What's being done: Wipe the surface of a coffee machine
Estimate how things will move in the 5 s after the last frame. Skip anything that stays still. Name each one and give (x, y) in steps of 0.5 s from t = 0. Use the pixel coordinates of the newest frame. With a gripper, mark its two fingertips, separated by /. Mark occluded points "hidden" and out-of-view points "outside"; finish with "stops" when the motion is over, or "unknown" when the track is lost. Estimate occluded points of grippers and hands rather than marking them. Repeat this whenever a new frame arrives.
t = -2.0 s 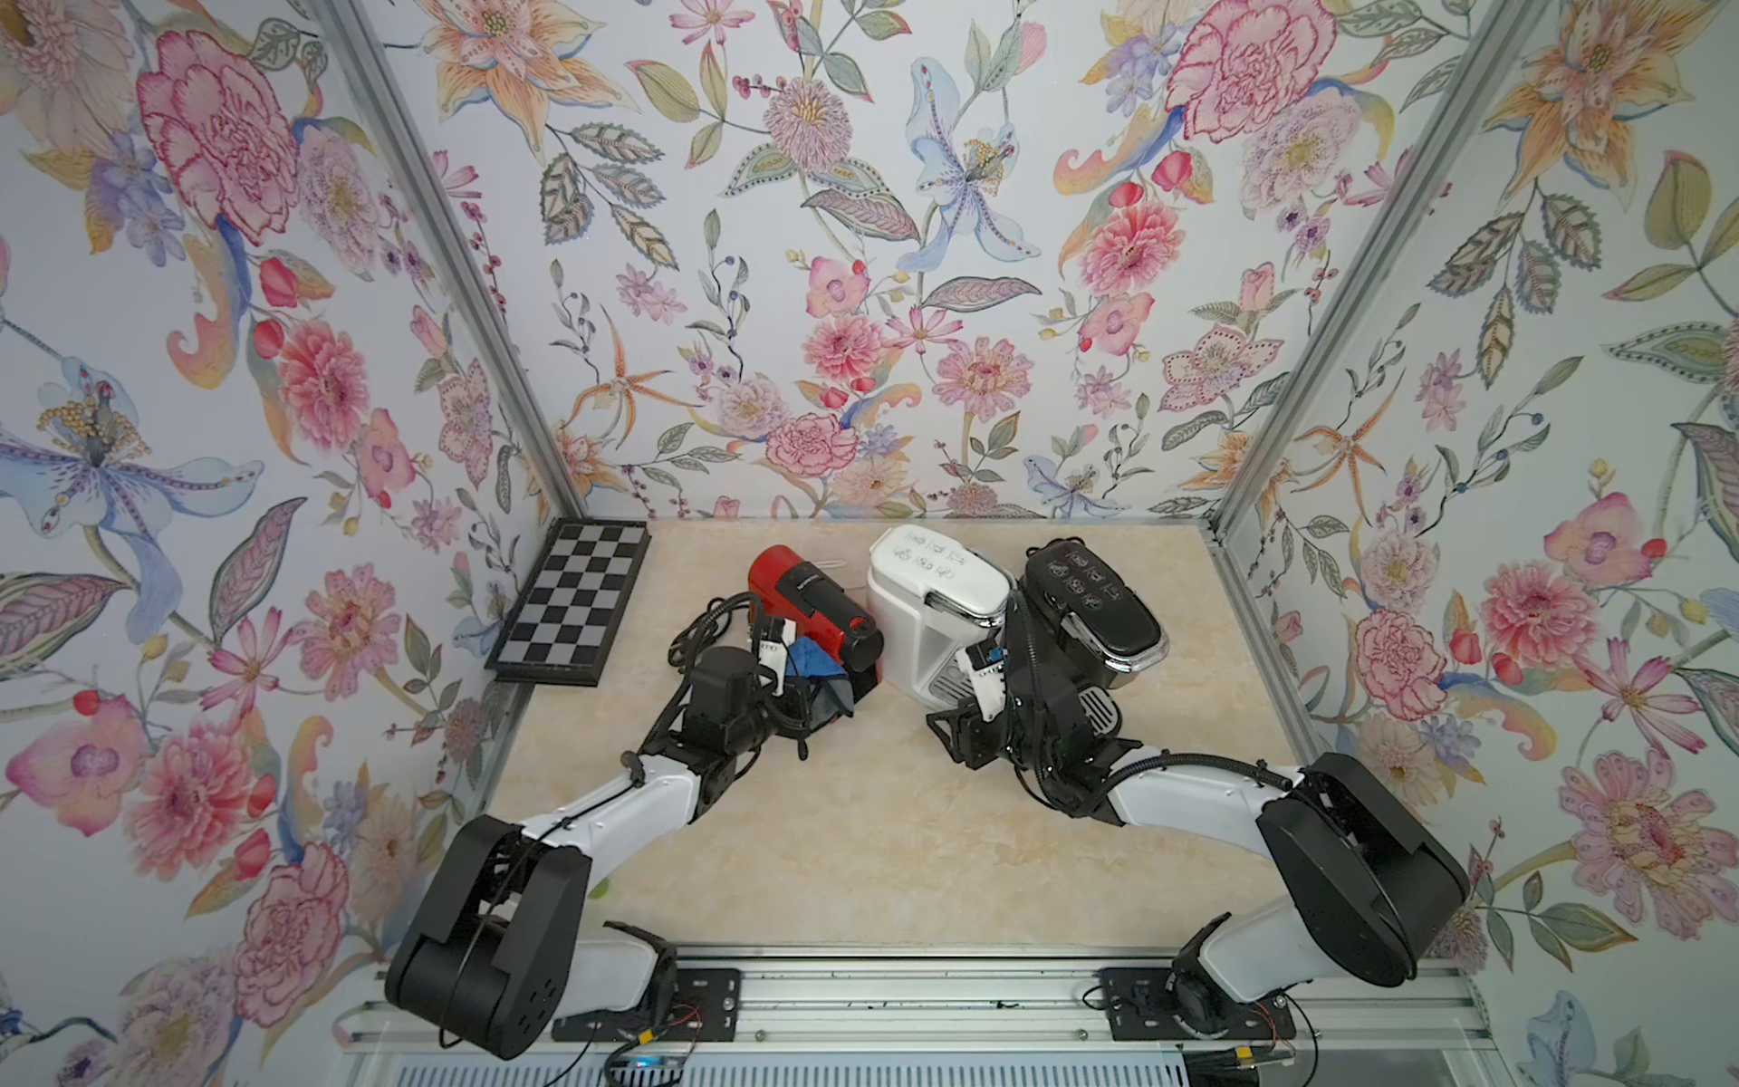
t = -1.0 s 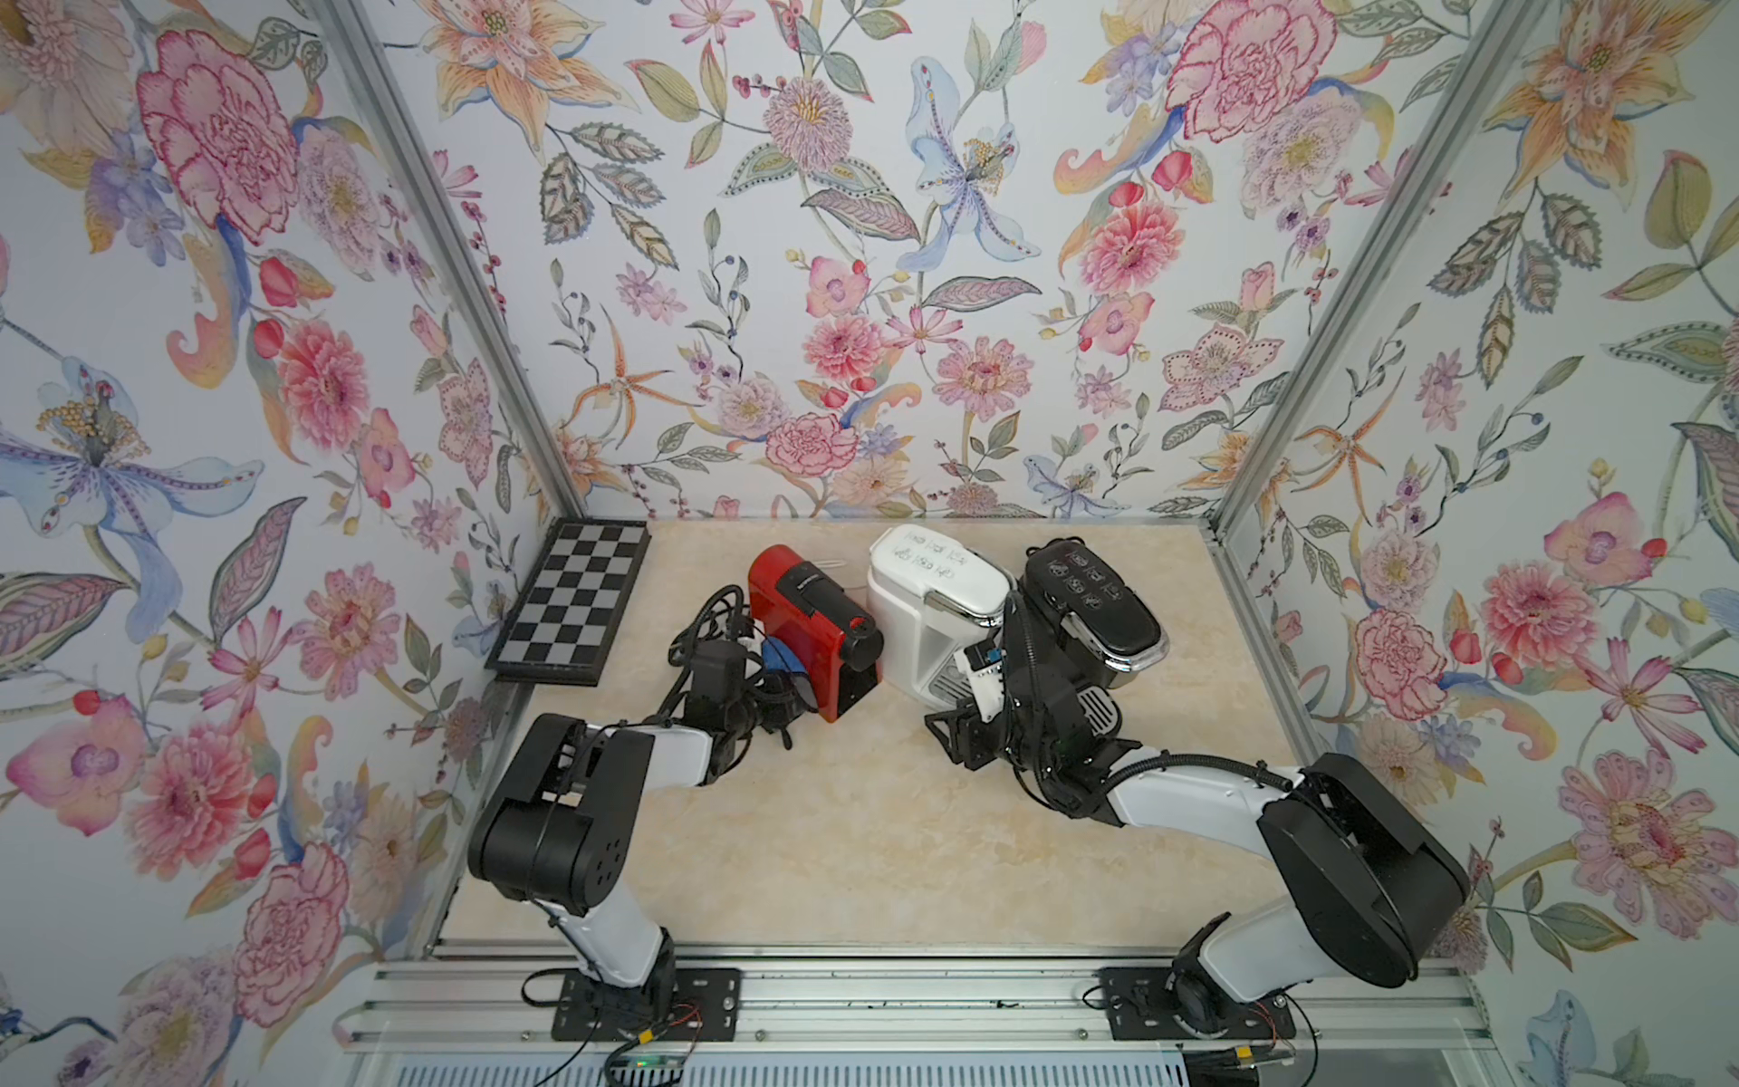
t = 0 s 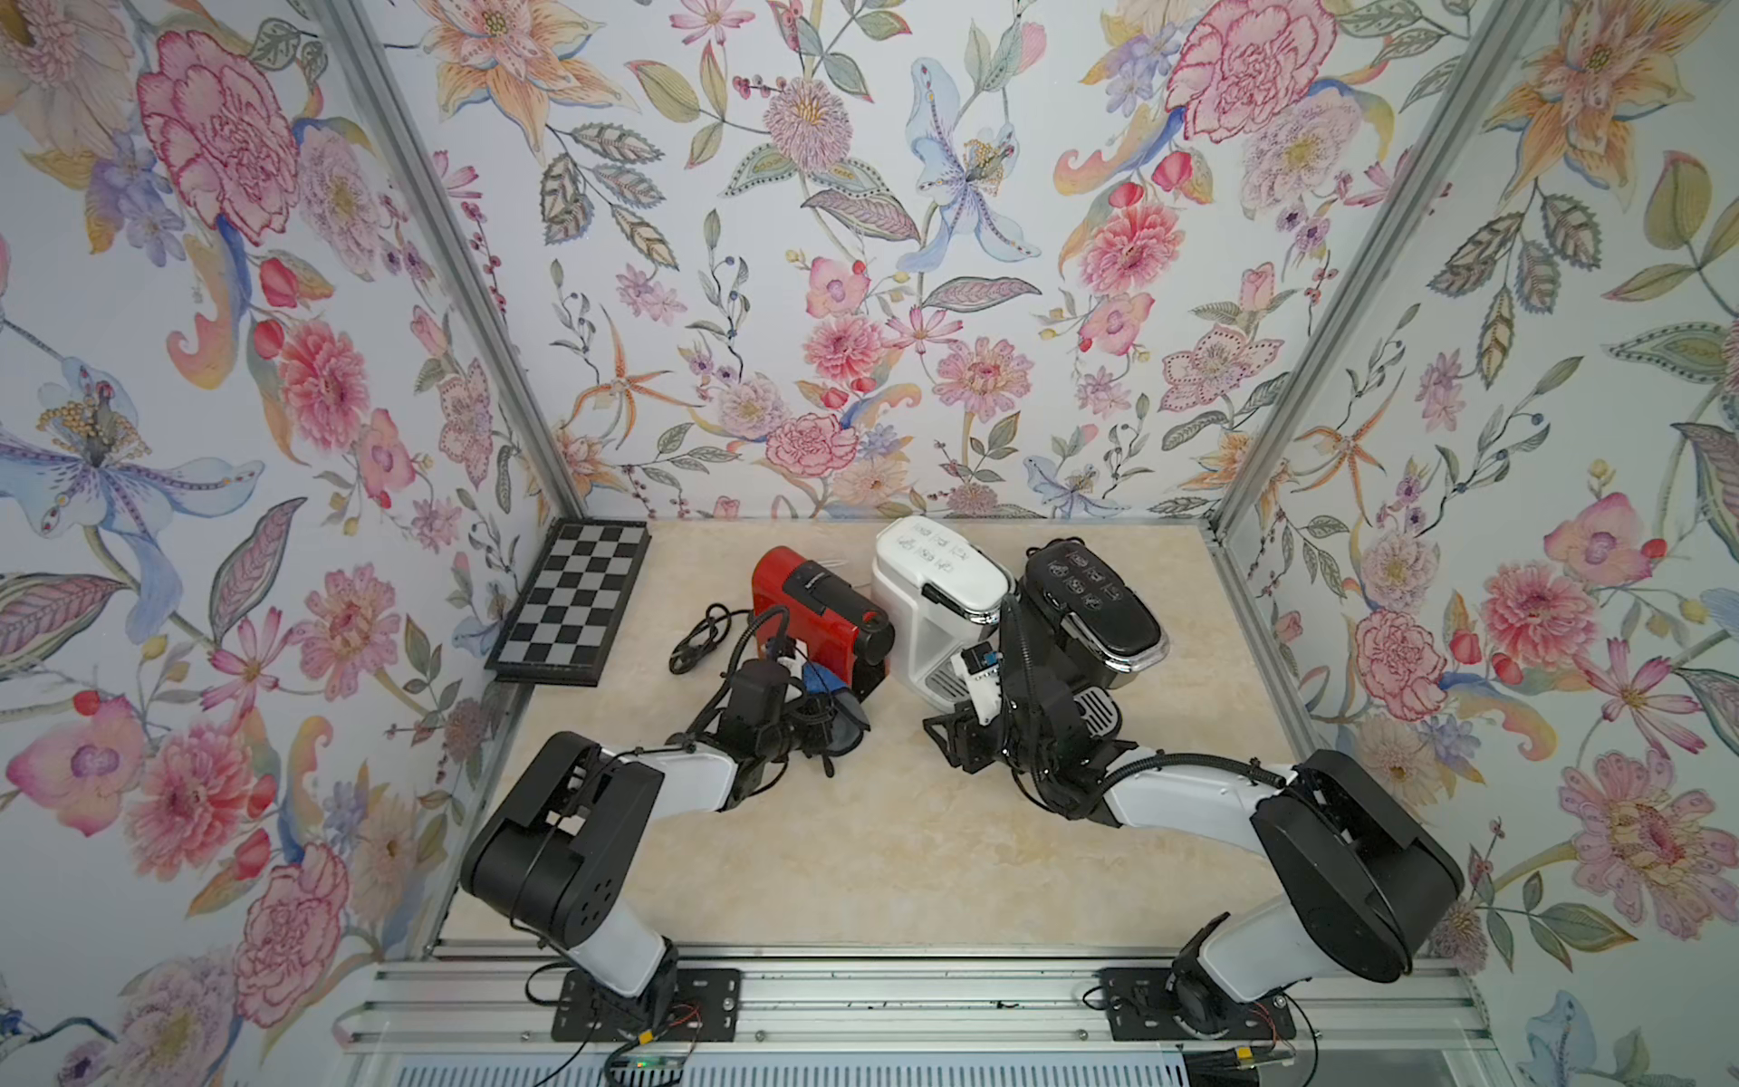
blue and grey cloth: (829, 709) (878, 723) (880, 727) (909, 713) (871, 690) (809, 709) (754, 704) (733, 660) (808, 563) (855, 569) (823, 601)
red coffee machine: (823, 625) (831, 617) (827, 621) (826, 627) (819, 627) (788, 622) (777, 622) stops
black power cord: (706, 636) (706, 636) (706, 640) (706, 641) (705, 633) (702, 596) (706, 579) stops
robot's left gripper: (837, 708)/(840, 707) (887, 718)/(890, 718) (876, 725)/(879, 724) (923, 710)/(925, 709) (884, 686)/(887, 685) (794, 698)/(797, 697) (728, 696)/(731, 695) (702, 663)/(705, 661) (814, 576)/(819, 576) (836, 575)/(840, 575) (825, 606)/(828, 606)

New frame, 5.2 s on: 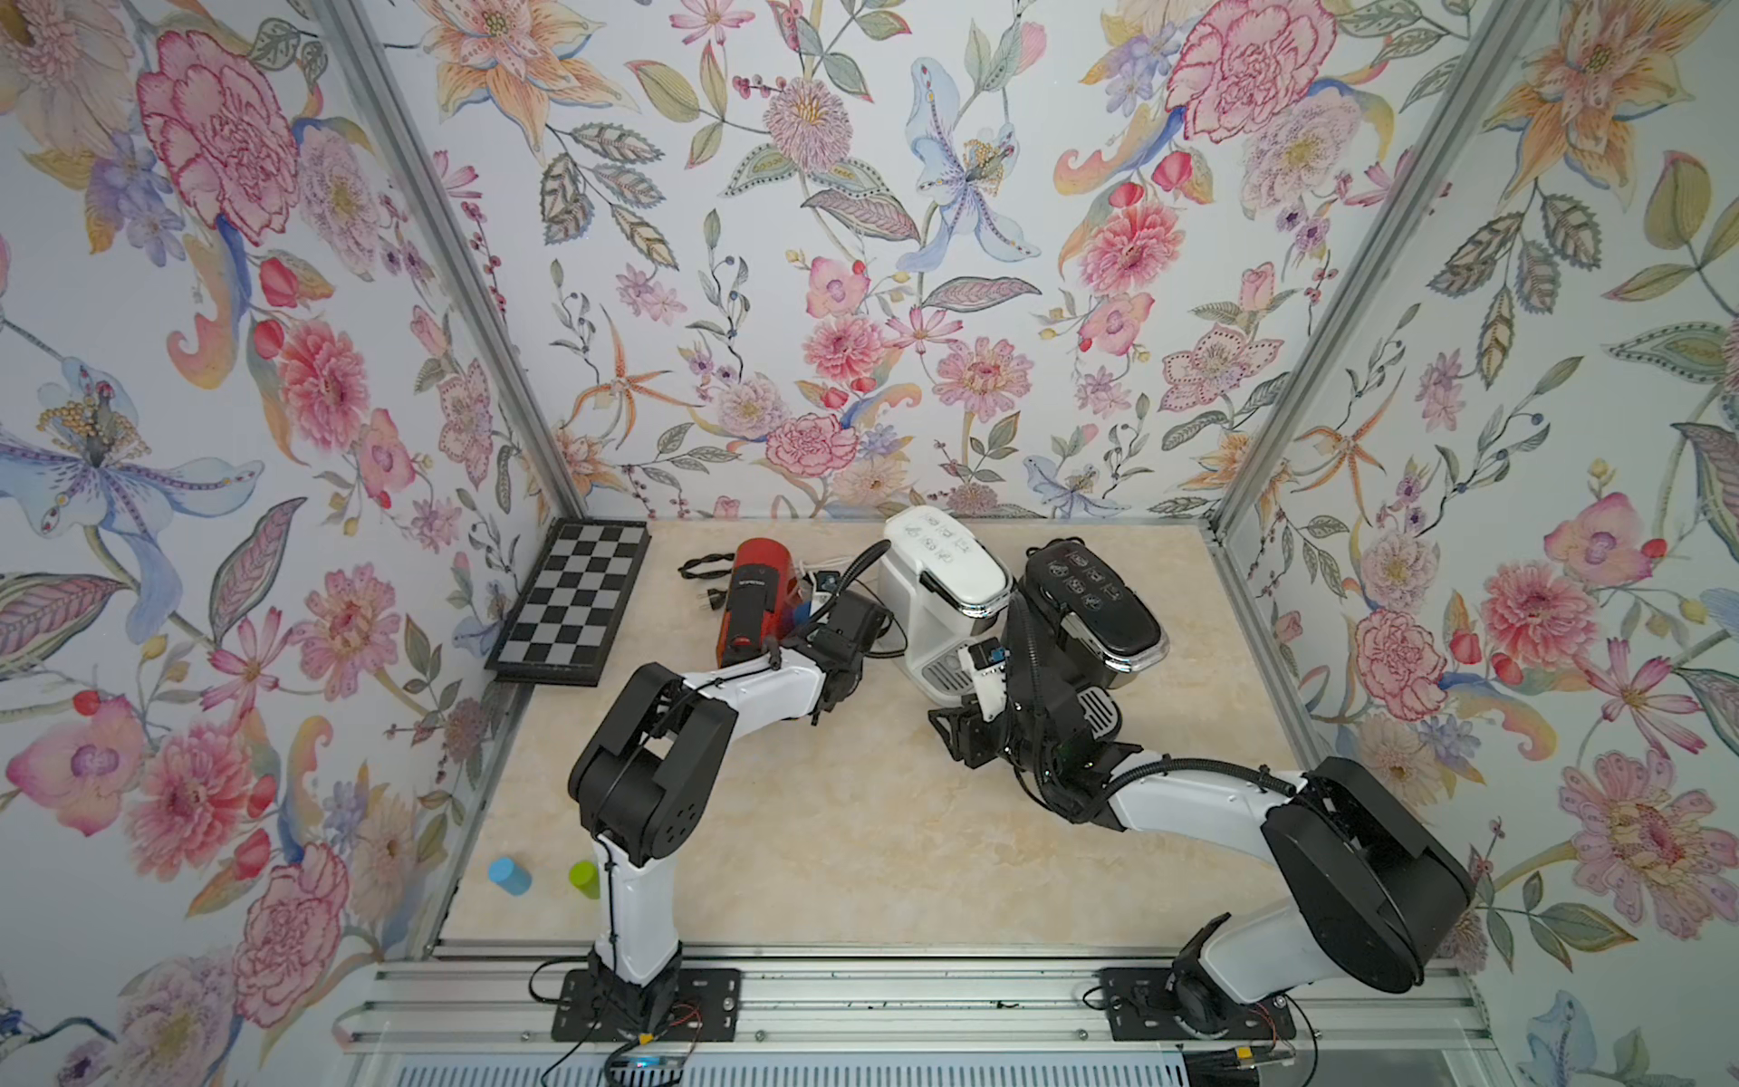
blue and grey cloth: (810, 614) (796, 614) (795, 591) (807, 572) (800, 604) (776, 607) (752, 624) (742, 660) (753, 677) (755, 653) (757, 629)
robot's left gripper: (816, 643)/(819, 643) (785, 660)/(789, 660) (780, 603)/(783, 603) (791, 586)/(794, 587) (787, 644)/(790, 644) (761, 636)/(765, 637) (735, 634)/(738, 634) (713, 702)/(717, 702) (741, 708)/(745, 708) (746, 639)/(750, 639) (755, 624)/(759, 624)

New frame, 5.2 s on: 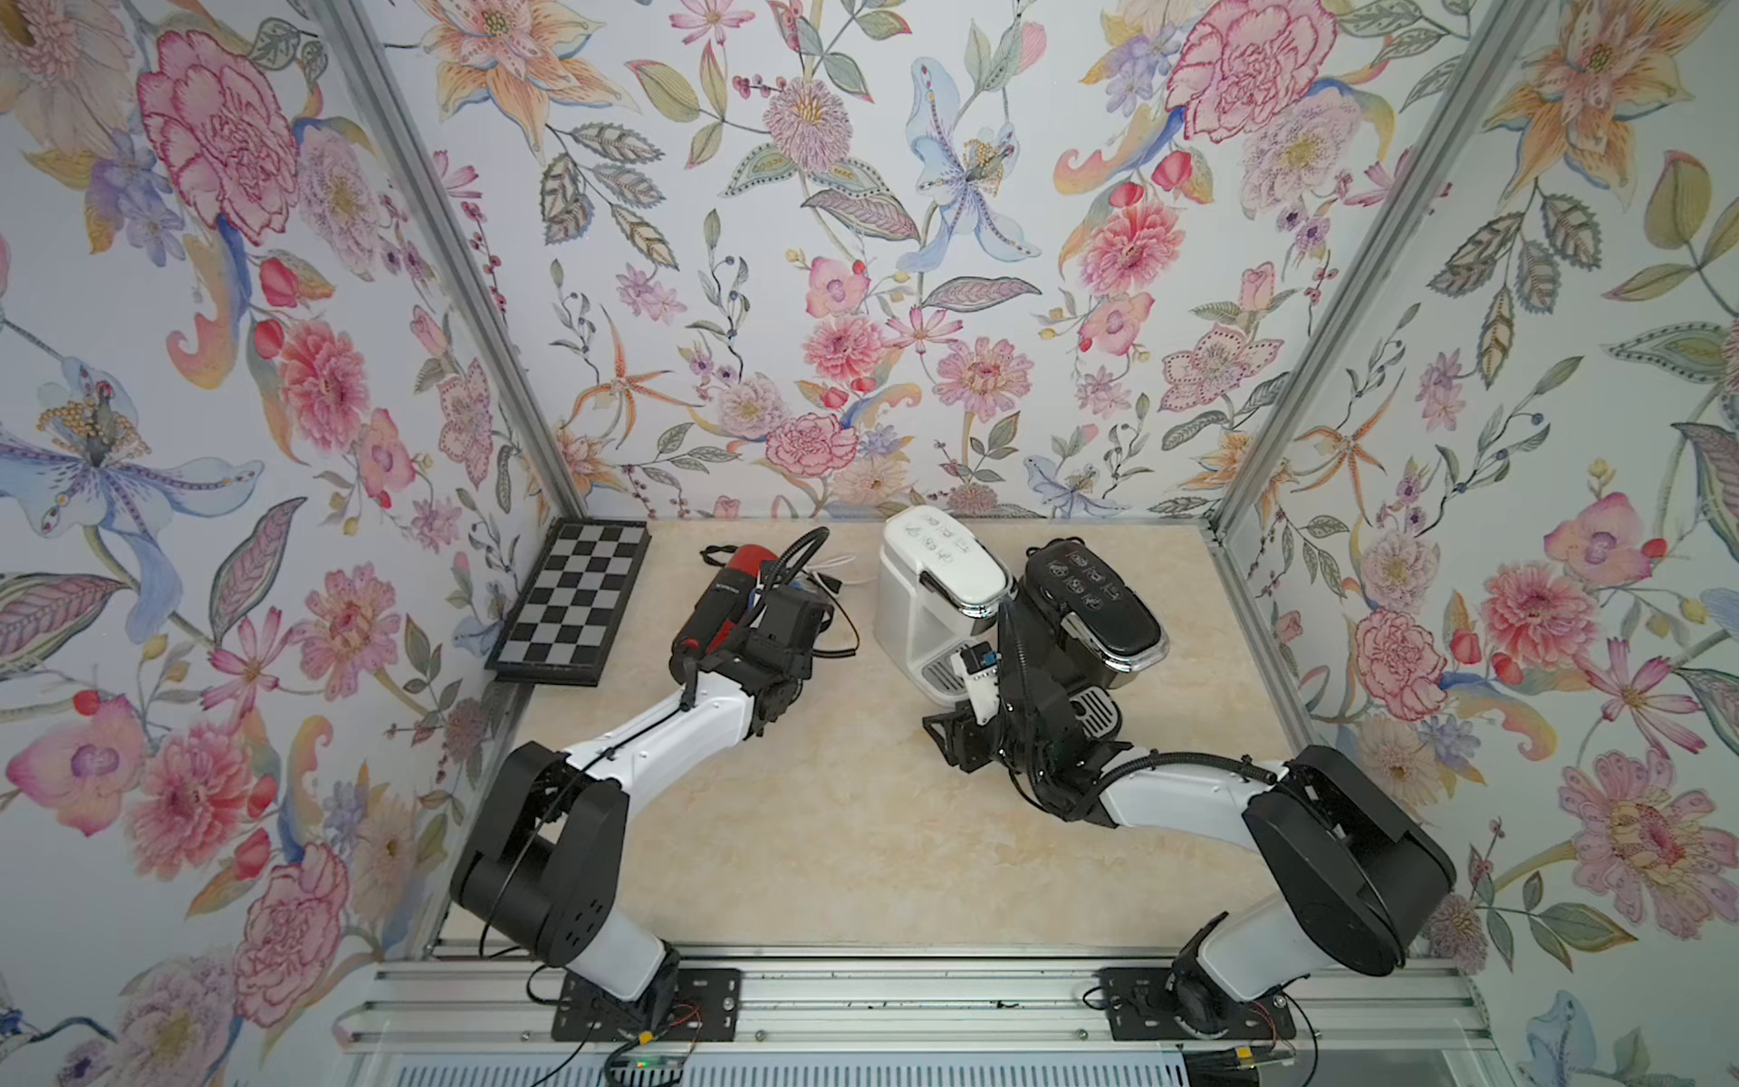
blue and grey cloth: (758, 620) (768, 598) (766, 576) (764, 555) (743, 563) (715, 583) (696, 628) (688, 675) (716, 705) (744, 736) (830, 729)
robot's left gripper: (765, 634)/(769, 634) (773, 649)/(777, 649) (761, 596)/(765, 596) (746, 565)/(750, 564) (713, 572)/(717, 572) (684, 602)/(688, 601) (669, 611)/(673, 610) (649, 691)/(653, 690) (652, 724)/(656, 722) (728, 740)/(731, 739) (828, 731)/(831, 730)

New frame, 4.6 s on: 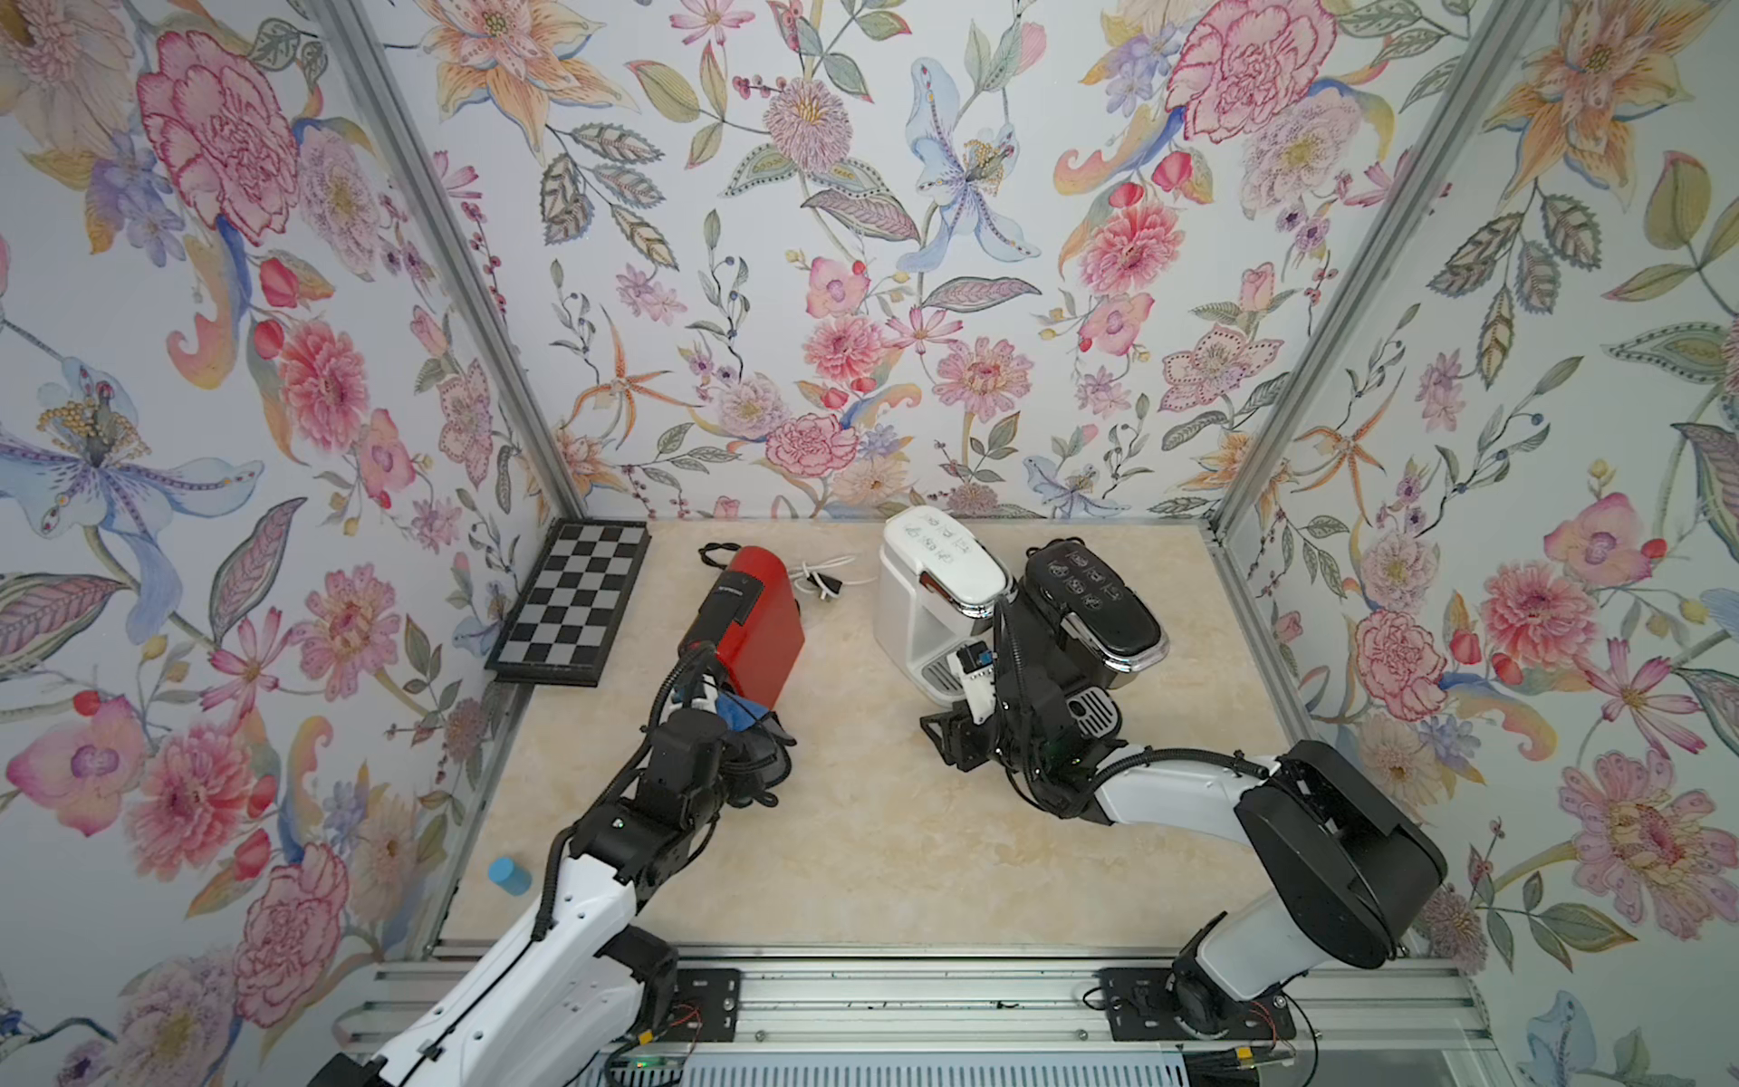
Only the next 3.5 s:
blue and grey cloth: (750, 742) (851, 726) (859, 728) (823, 745) stops
robot's left gripper: (746, 742)/(750, 741) (848, 728)/(851, 728) (840, 728)/(888, 726) (751, 696)/(818, 686) (694, 712)/(762, 696) (583, 735)/(651, 697) (557, 744)/(629, 709) (593, 710)/(666, 695)
robot's right gripper: (921, 722)/(951, 709) (921, 722)/(950, 708) (921, 723)/(951, 709) (925, 714)/(955, 700) (965, 698)/(1004, 686) (1105, 681)/(1166, 693) (1181, 701)/(1244, 736) (1133, 688)/(1203, 700)

